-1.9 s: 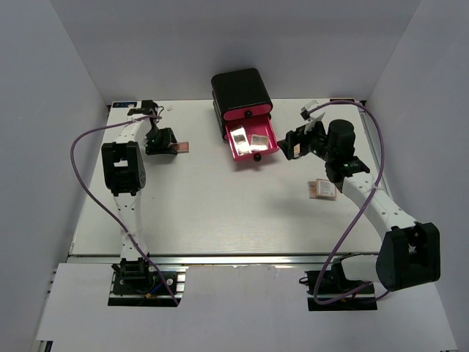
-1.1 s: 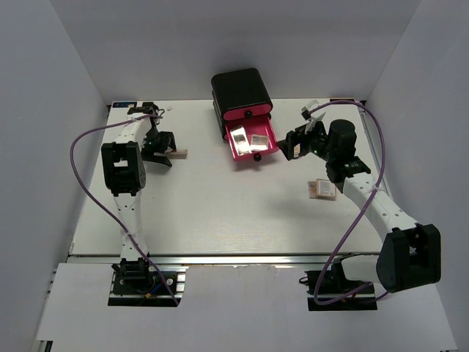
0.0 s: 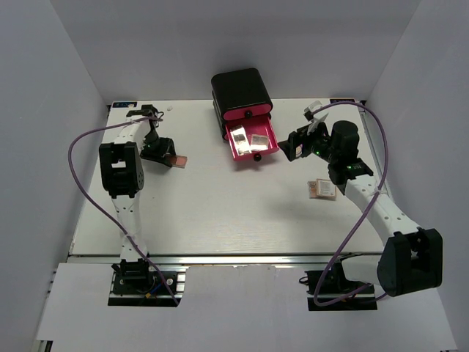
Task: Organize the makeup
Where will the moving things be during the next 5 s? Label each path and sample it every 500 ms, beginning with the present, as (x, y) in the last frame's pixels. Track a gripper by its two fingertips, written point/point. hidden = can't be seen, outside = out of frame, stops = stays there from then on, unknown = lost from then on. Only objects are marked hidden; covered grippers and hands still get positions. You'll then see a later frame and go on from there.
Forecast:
rectangular brown eyeshadow palette: (176, 161) (220, 145) (240, 142) stops
square peach compact with white label: (326, 188) (326, 188) (326, 188) (326, 188) (326, 188) (326, 188) (326, 188) (323, 182) (294, 141) (261, 140) (262, 142)
robot's left gripper: (170, 166)/(173, 156) (208, 146)/(217, 139) (232, 132)/(243, 129) (230, 137)/(243, 134) (226, 131)/(247, 126) (183, 138)/(204, 129) (177, 159)/(198, 149) (178, 158)/(198, 148) (183, 159)/(203, 150) (179, 164)/(199, 155) (178, 167)/(197, 157)
robot's right gripper: (279, 142)/(297, 130) (301, 139)/(314, 133) (312, 140)/(317, 137) (307, 146)/(326, 138) (307, 166)/(325, 159) (311, 183)/(332, 180) (316, 186)/(339, 185) (317, 188)/(336, 187) (286, 142)/(303, 136) (256, 136)/(272, 131) (252, 140)/(270, 132)

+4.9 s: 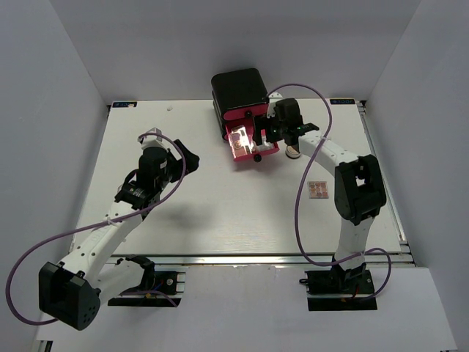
square multicolor eyeshadow palette: (318, 190) (318, 190) (318, 190) (318, 190) (319, 189) (290, 168) (263, 143) (261, 140) (261, 140) (261, 140) (260, 134)
robot's left gripper: (178, 166)/(197, 157) (178, 170)/(197, 161) (177, 175)/(197, 165) (175, 181)/(194, 171) (174, 184)/(193, 173) stops
robot's right gripper: (254, 138)/(273, 132) (287, 160)/(296, 142) (309, 198)/(310, 177) (314, 195)/(313, 175) (317, 198)/(316, 181) (291, 179)/(294, 165) (252, 134)/(266, 125) (249, 138)/(266, 127) (262, 163)/(262, 163) (259, 171)/(259, 171) (256, 166)/(257, 152)

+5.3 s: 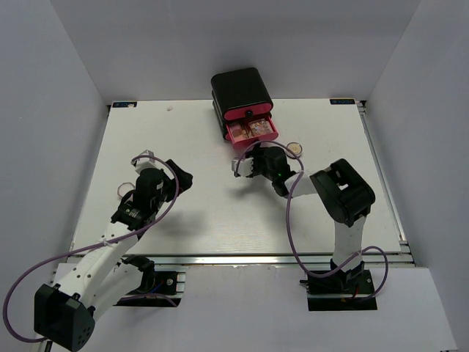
square multicolor eyeshadow palette: (259, 128) (256, 117) hidden hidden hidden hidden hidden hidden hidden hidden hidden
round white compact: (126, 191) (126, 191) (126, 191) (126, 191) (126, 191) (126, 191) (126, 191) (126, 191) hidden (126, 191) (140, 185)
pink drawer with black knob: (249, 127) (246, 116) (244, 110) stops
pink drawer with black knob: hidden (243, 121) (243, 121) (243, 121) (243, 121) (243, 121) (245, 126) (248, 138) (250, 142) stops
robot's left gripper: (172, 186)/(191, 175) (172, 187)/(190, 176) (172, 188)/(191, 177) (174, 187)/(193, 176) (175, 188)/(193, 177) (175, 190)/(194, 179) (176, 189)/(195, 178) (163, 192)/(182, 179) (126, 209)/(145, 194) (120, 207)/(138, 194) (119, 196)/(132, 186)
robot's right gripper: (254, 157)/(255, 147) (247, 147)/(247, 132) (247, 146)/(247, 137) (248, 147)/(255, 139) (242, 149)/(255, 148) (242, 131)/(252, 132) (245, 132)/(251, 133) (249, 154)/(262, 154) (248, 156)/(264, 150) (253, 166)/(265, 154) (256, 170)/(268, 156)

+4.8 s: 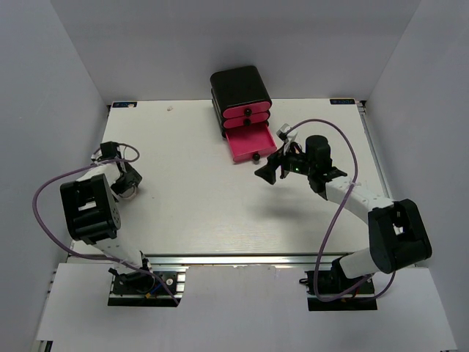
round white compact: (128, 191) (155, 177) (192, 161) (240, 143) (247, 145) (253, 145) stops
round beige powder jar: (294, 150) (294, 150) (294, 150) (294, 150) (294, 150) (294, 150) (290, 148) (273, 135) (246, 139) (235, 142) (236, 142)
robot's left gripper: (117, 200)/(134, 186) (129, 194)/(141, 183) (203, 150)/(215, 141) (235, 143)/(247, 134) (233, 142)/(249, 130) (223, 145)/(240, 134) (174, 160)/(189, 146) (166, 180)/(182, 166) (162, 185)/(178, 170) (160, 187)/(176, 172) (160, 188)/(176, 173)
robot's right gripper: (255, 171)/(267, 158) (266, 164)/(280, 148) (301, 135)/(303, 134) (303, 141)/(309, 138) (296, 145)/(313, 137) (286, 154)/(302, 145) (289, 154)/(301, 146) (278, 136)/(289, 125) (236, 143)/(244, 134) (230, 148)/(238, 140) (232, 147)/(241, 137)

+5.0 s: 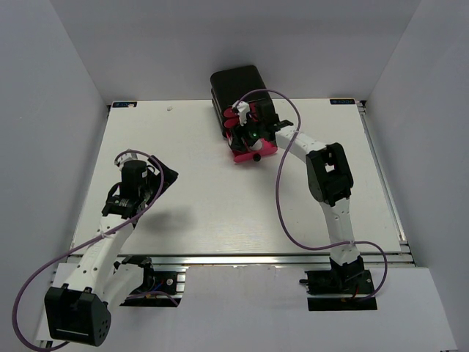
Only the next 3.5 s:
round white compact: (256, 144) (259, 144) (260, 144) (260, 144) (260, 144) (256, 132) hidden hidden
pink drawer with black knob: (250, 142) (251, 142) (251, 142) (251, 142) (251, 142) (247, 131) (241, 120) (240, 119)
robot's right gripper: (232, 147)/(241, 137) (233, 150)/(244, 136) (235, 148)/(244, 134) (260, 172)/(260, 172) (266, 163)/(266, 162) (256, 149)/(257, 141) (248, 140)/(251, 124) (256, 155)/(263, 135)

